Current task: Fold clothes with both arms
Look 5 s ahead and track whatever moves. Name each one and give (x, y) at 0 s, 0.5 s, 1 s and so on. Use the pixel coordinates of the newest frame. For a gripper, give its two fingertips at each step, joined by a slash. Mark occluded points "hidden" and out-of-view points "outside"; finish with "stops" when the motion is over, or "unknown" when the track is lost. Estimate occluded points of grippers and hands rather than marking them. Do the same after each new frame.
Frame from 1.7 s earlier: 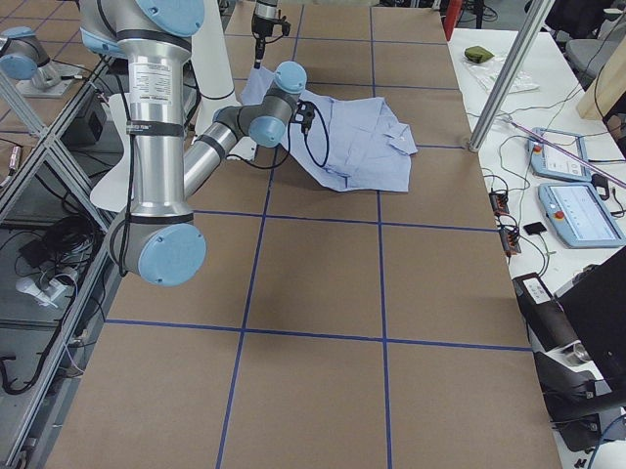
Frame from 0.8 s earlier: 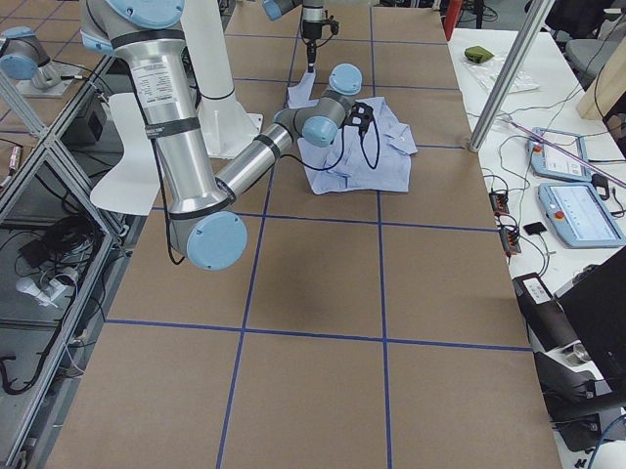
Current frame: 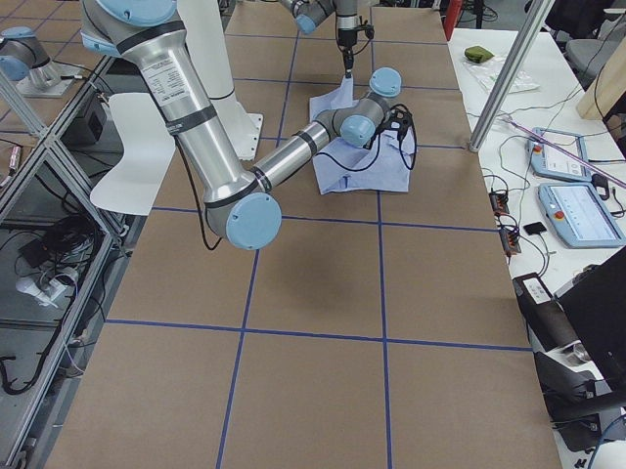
robot's left gripper: (348, 79)/(348, 79) (365, 84)/(365, 84) (374, 88)/(374, 88) (377, 92)/(377, 92) (378, 93)/(378, 93) (380, 90)/(381, 91) (384, 73)/(389, 78) (383, 66)/(388, 71) stops
robot's right gripper: (368, 145)/(368, 146) (381, 155)/(381, 155) (390, 164)/(390, 165) (394, 168)/(394, 168) (394, 171)/(394, 171) (395, 169)/(393, 175) (392, 161)/(385, 180) (362, 165)/(356, 185) (347, 174)/(342, 193) (344, 178)/(340, 195) (342, 183)/(339, 191)

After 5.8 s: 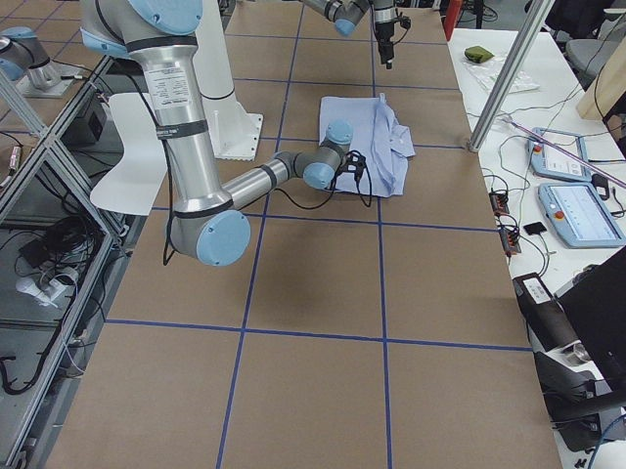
light blue shirt: (363, 147) (340, 154) (318, 162) (299, 168) stops
robot's left gripper: (383, 65)/(388, 70) (382, 62)/(387, 67) (383, 61)/(387, 65) (382, 61)/(387, 65) (374, 64)/(378, 68) (332, 85)/(338, 89) (303, 106)/(311, 112) (305, 111)/(313, 118) (311, 112)/(319, 119) (313, 115)/(318, 119) (318, 115)/(318, 115)
robot's right gripper: (328, 186)/(328, 186) (295, 180)/(295, 180) (252, 169)/(252, 169) (227, 157)/(227, 158) (256, 146)/(253, 164) (298, 135)/(294, 159) (315, 131)/(310, 156) stops

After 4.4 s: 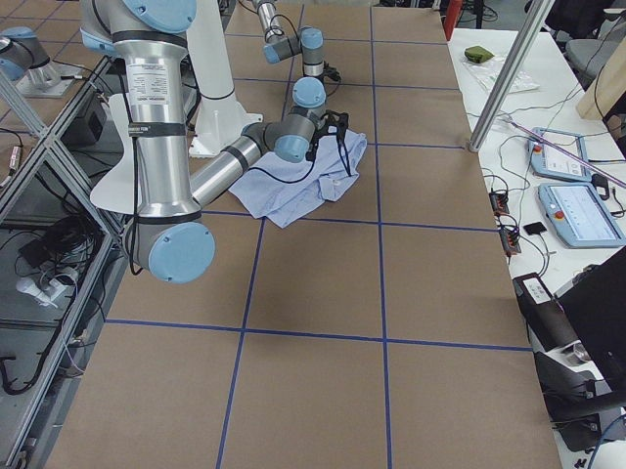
light blue shirt: (299, 168) (299, 168) (318, 164) (344, 153) (356, 148) stops
robot's left gripper: (313, 113)/(319, 119) (316, 116)/(316, 116) (344, 112)/(344, 112) (392, 111)/(392, 111) (413, 114)/(413, 114) (412, 112)/(416, 115) (393, 96)/(399, 99) (374, 81)/(378, 83) (370, 78)/(374, 81) stops
robot's right gripper: (318, 133)/(313, 158) (318, 134)/(313, 158) (321, 134)/(316, 158) (325, 135)/(320, 160) (328, 138)/(322, 163) (331, 143)/(326, 167) (337, 138)/(334, 159) (346, 135)/(345, 151) (345, 146)/(346, 159) (341, 148)/(342, 160) (340, 153)/(342, 164)

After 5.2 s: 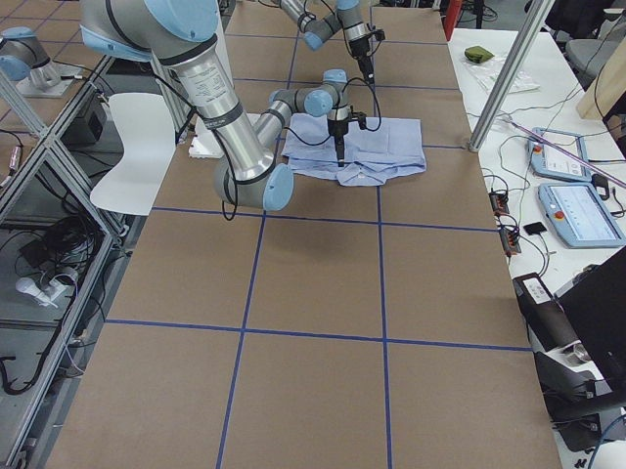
robot's left gripper: (367, 83)/(371, 85) (366, 83)/(370, 86) (364, 83)/(368, 86) (356, 86)/(360, 87) (356, 86)/(360, 88) (356, 87)/(360, 88) (356, 87)/(360, 88) (356, 87)/(361, 89) (356, 88)/(360, 89) (355, 89)/(360, 91) (340, 100)/(345, 102)
robot's right gripper: (339, 157)/(341, 168) (341, 178)/(344, 188) (341, 164)/(345, 177) (325, 141)/(324, 157) (308, 138)/(303, 153) (299, 147)/(294, 159) (295, 152)/(291, 162) (293, 159)/(292, 161) (294, 163)/(294, 163) (294, 167)/(294, 167) (297, 153)/(294, 163)

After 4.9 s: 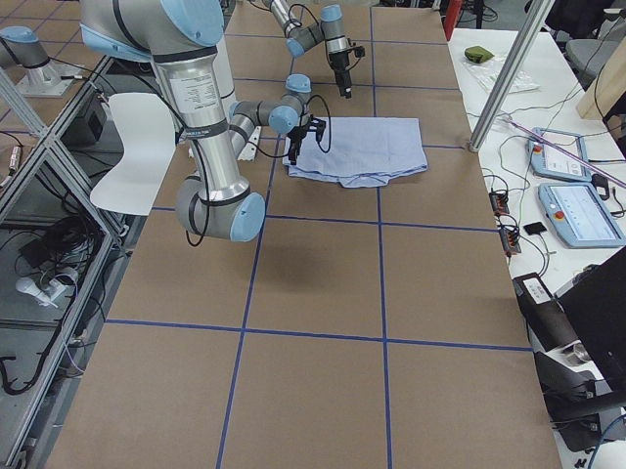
robot's left gripper: (343, 98)/(348, 100) (316, 113)/(323, 116) (298, 117)/(307, 122) (291, 119)/(299, 125) (289, 120)/(297, 126) (289, 122)/(295, 127) (291, 125)/(293, 126) stops
robot's right gripper: (296, 156)/(294, 165) (302, 138)/(297, 156) (304, 135)/(300, 152) (306, 135)/(301, 152) (306, 134)/(302, 152) (307, 135)/(302, 152) (307, 135)/(302, 152) (306, 135)/(301, 152) (301, 142)/(293, 158) (300, 152)/(291, 167) (300, 158)/(290, 173)

